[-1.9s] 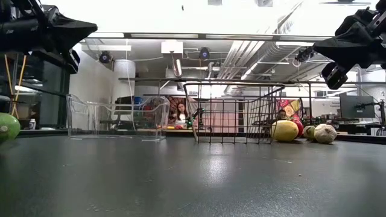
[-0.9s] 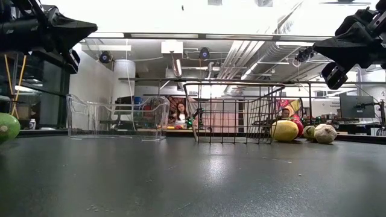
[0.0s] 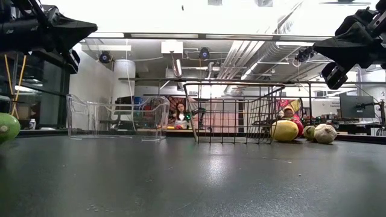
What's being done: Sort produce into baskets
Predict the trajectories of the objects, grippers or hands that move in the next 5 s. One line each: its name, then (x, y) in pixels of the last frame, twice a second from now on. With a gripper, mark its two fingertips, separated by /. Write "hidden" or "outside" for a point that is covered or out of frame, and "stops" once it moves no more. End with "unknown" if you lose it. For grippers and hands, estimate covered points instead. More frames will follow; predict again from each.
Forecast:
white garlic bulb: (325, 134) (325, 134) (325, 134) (325, 134) (325, 134) (325, 134) (325, 134) (325, 134) (327, 134) (330, 133) (333, 133)
robot's right gripper: (314, 49)/(314, 49) (314, 49)/(314, 49) (314, 49)/(314, 49) (314, 49)/(314, 49) (314, 49)/(314, 49) (321, 25)/(321, 25) (301, 9)/(301, 9) (300, 65)/(308, 67) (328, 114)/(351, 113) (316, 127)/(340, 129) (325, 139)/(348, 140)

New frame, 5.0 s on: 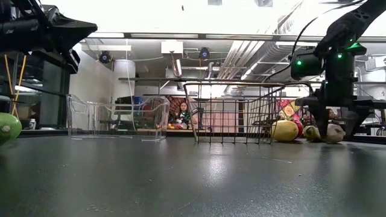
white garlic bulb: (333, 133) (337, 132) (342, 131) (294, 95) (246, 60) (215, 117) (204, 131) stops
robot's right gripper: (325, 139)/(348, 140) (318, 137)/(338, 137) (335, 134)/(345, 134) (273, 46)/(278, 52) (238, 59)/(244, 68) (234, 26)/(242, 47) outside outside outside outside (232, 34)/(234, 38)

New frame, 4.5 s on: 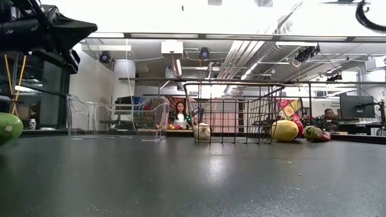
dark red apple: hidden hidden (165, 48) (143, 65) (134, 99) (120, 123) (118, 125) stops
robot's right gripper: outside (232, 34)/(234, 38) (136, 58)/(148, 68) (125, 58)/(139, 69) (129, 66)/(147, 80) (149, 55)/(165, 66) (213, 64)/(227, 65) (266, 54)/(285, 49) (295, 96)/(322, 94) (300, 123)/(327, 123) (305, 139)/(330, 138)

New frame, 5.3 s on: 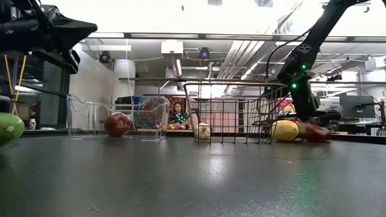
orange carrot: hidden hidden (265, 72) (234, 87) (219, 129) (216, 133) stops
long red chili pepper: (314, 133) (322, 134) (326, 135) stops
crimson round fruit: (289, 128) (289, 128) (297, 128) stops
robot's left gripper: (98, 30)/(98, 30) (98, 30)/(98, 30) (98, 30)/(98, 30) (98, 30)/(98, 30) (98, 30)/(98, 30) (99, 16)/(99, 16) (60, 7)/outside (6, 89)/outside outside (34, 125)/(10, 124) outside
robot's right gripper: (308, 142)/(325, 141) (312, 117)/(317, 117) (259, 74)/(263, 76) (233, 66)/(241, 75) outside/(220, 8) outside outside outside outside outside outside

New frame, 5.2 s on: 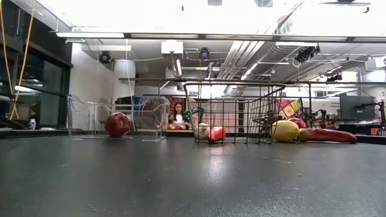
green cucumber: hidden (201, 22) (218, 37) (237, 62) (251, 88) (262, 109) stops
robot's left gripper: outside outside (228, 29)/(233, 18) (228, 47)/(235, 36) (229, 48)/(239, 28) (229, 14)/outside (131, 6)/outside outside outside outside outside

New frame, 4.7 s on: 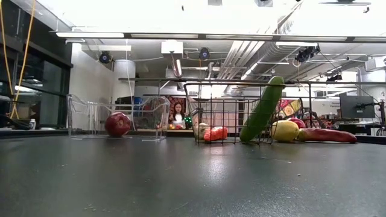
dark red apple: (118, 125) (118, 125) (118, 125) (116, 125) (111, 124) (107, 124) stops
red tomato: hidden hidden (106, 48) (132, 92) (136, 110) (138, 123) (127, 123) (122, 124) (126, 124) (120, 124) (122, 124)
robot's left gripper: outside outside (136, 58)/(143, 55) (122, 101)/(133, 103) (124, 101)/(135, 101) (147, 68)/(158, 48) (149, 40)/(161, 11) (143, 35)/(151, 8) (149, 47)/(155, 20) stops
robot's right gripper: outside outside outside outside outside (274, 17)/(287, 27) (292, 77)/(313, 78) (281, 102)/(300, 106) (280, 100)/(298, 104) (279, 121)/(305, 124) (282, 128)/(306, 132)

